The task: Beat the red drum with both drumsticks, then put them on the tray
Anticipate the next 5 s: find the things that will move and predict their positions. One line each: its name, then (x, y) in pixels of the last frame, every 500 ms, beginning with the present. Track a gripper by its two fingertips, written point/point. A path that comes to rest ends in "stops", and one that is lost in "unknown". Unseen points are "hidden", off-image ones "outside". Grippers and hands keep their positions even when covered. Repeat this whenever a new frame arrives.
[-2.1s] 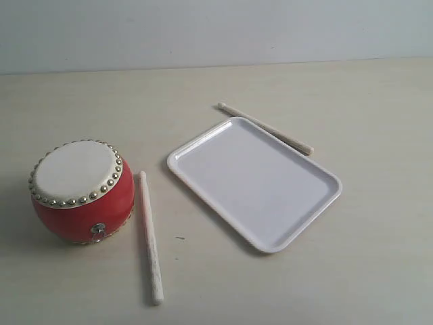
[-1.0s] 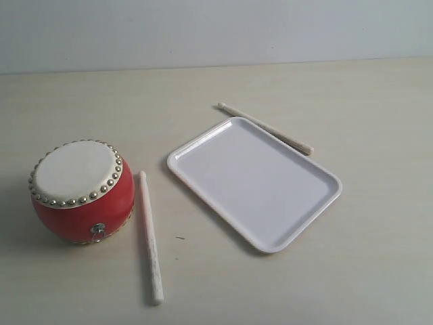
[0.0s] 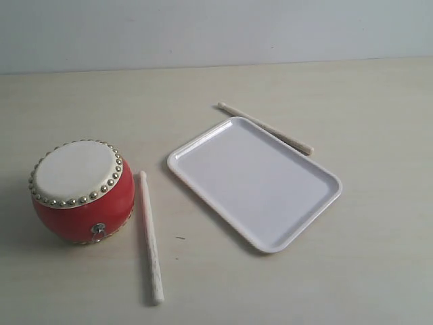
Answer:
wooden drumstick: (266, 129) (266, 129) (266, 129) (266, 129) (266, 129) (266, 129) (266, 129) (266, 129) (268, 126) (269, 126) (292, 108)
robot's right gripper: outside outside outside (305, 47)/(306, 47) (278, 113)/(287, 106) (282, 131)/(293, 119) (290, 136)/(300, 125) (284, 134)/(295, 121) (284, 146)/(295, 133) (289, 144)/(293, 139) (303, 115)/(309, 110)

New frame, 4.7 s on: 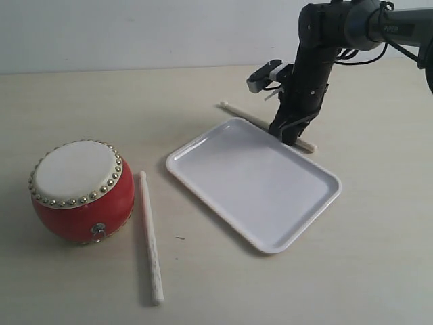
wooden drumstick: (269, 127) (308, 95) (339, 75) (343, 88) (357, 74) (371, 60) (367, 65) (363, 71) (360, 81) (361, 83) (359, 85)
robot's left gripper: outside outside outside outside outside outside outside (29, 130)/(47, 121) (76, 209)/(99, 201) (114, 250)/(158, 241) (132, 260)/(174, 250)
robot's right gripper: (289, 144)/(294, 139) (335, 99)/(343, 96) (345, 109)/(354, 107) (334, 127)/(344, 126) (327, 129)/(337, 128) (360, 97)/(371, 95) (357, 100)/(368, 98) (353, 110)/(364, 108) (355, 124)/(367, 121) (359, 130)/(370, 127) (357, 134)/(368, 131)

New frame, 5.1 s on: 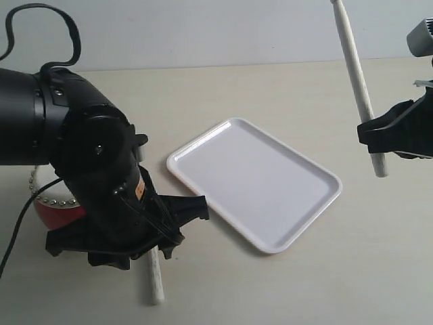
wooden drumstick: (359, 85) (356, 88) (356, 88) (358, 87) (358, 87) (359, 86) (340, 84) (278, 122) (191, 185) (139, 159) (150, 186)
wooden drumstick: (151, 238) (151, 238) (151, 238) (151, 238) (152, 238) (160, 220) (129, 115) hidden hidden hidden hidden
robot's left gripper: (131, 263)/(173, 253) (133, 268)/(172, 259) (138, 260)/(177, 252) (141, 269)/(178, 262) (149, 269)/(171, 265) (159, 255)/(173, 252) (124, 163)/(139, 162) outside outside outside outside
robot's right gripper: (357, 134)/(368, 131) (355, 137)/(366, 134) (355, 137)/(366, 134) (356, 136)/(367, 133) (356, 135)/(367, 132) (356, 135)/(367, 132) (342, 132)/(352, 129) (289, 175)/(300, 169) (213, 234)/(223, 224) (176, 205)/(186, 195) (188, 242)/(197, 232)

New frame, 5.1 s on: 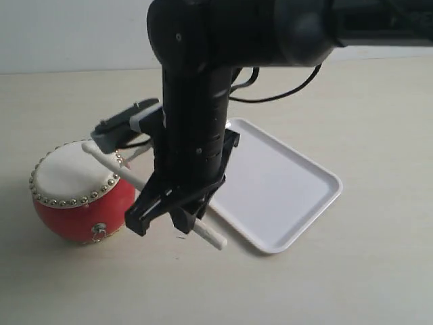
wooden drumstick: (154, 196) (144, 140) (142, 167) (138, 148) (139, 89) (155, 227) (135, 104) (131, 106) (132, 141) (132, 175) (141, 81)
wooden drumstick: hidden (38, 236) hidden hidden (28, 232) hidden (15, 196) hidden hidden hidden (21, 225)
robot's left gripper: outside outside outside outside outside outside outside (0, 311)/(12, 314) outside/(7, 300) outside (10, 317)/(22, 319)
robot's right gripper: (183, 231)/(192, 221) (178, 165)/(188, 154) (177, 178)/(186, 168) (188, 240)/(197, 230) (178, 142)/(189, 130) (182, 259)/(191, 250) (165, 172)/(176, 161) (160, 125)/(173, 114) (164, 154)/(174, 143) (167, 233)/(175, 223) (147, 129)/(159, 118)

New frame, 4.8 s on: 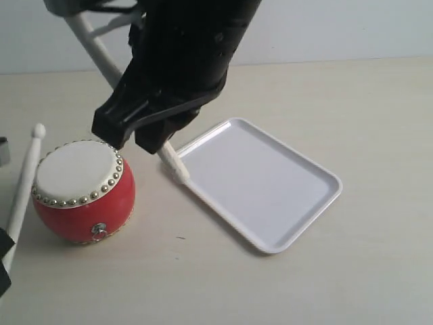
wooden drumstick: (124, 95) (168, 60) (254, 96) (268, 126) (276, 147) (276, 154) (277, 162) (275, 165) stops
wooden drumstick: (17, 213) (28, 242) hidden hidden hidden hidden hidden hidden (14, 244) (38, 230) (90, 186)
robot's left gripper: outside/(6, 290) (12, 305)/(24, 307) outside outside outside outside outside outside (14, 273)/(24, 277) (65, 287)/(71, 293) (127, 234)/(132, 229)
robot's right gripper: (146, 149)/(157, 138) (188, 106)/(198, 95) (273, 139)/(280, 133) (295, 167)/(301, 160) (301, 179)/(307, 172) (304, 182)/(309, 175) (303, 183)/(310, 174) (302, 176)/(310, 167) (259, 137)/(261, 136) (161, 153)/(177, 140) (162, 181)/(185, 163)

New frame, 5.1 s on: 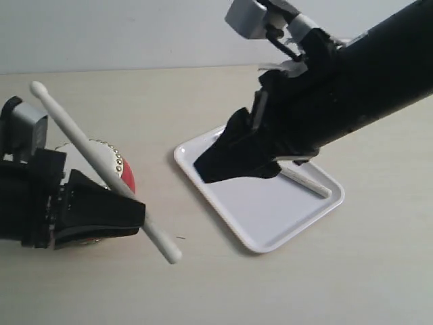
wooden drumstick: (106, 173) (154, 170) (203, 168) (235, 156) (247, 174) (244, 177) (249, 177) (260, 167) stops
robot's left gripper: (143, 226)/(148, 220) (241, 171)/(248, 162) (263, 188)/(271, 178) (263, 184)/(270, 174) (279, 201)/(286, 191) (274, 204)/(281, 194) (270, 210)/(284, 188) (288, 190)/(294, 181) (212, 78)/(213, 77) outside outside
robot's right gripper: (194, 176)/(218, 159) (324, 116)/(351, 103) (335, 106)/(363, 93) (334, 103)/(362, 90) (334, 102)/(362, 89) (334, 102)/(362, 89) (334, 102)/(362, 89) (333, 102)/(361, 89) (383, 24)/(383, 23) (399, 107)/(399, 107) (399, 107)/(399, 107)

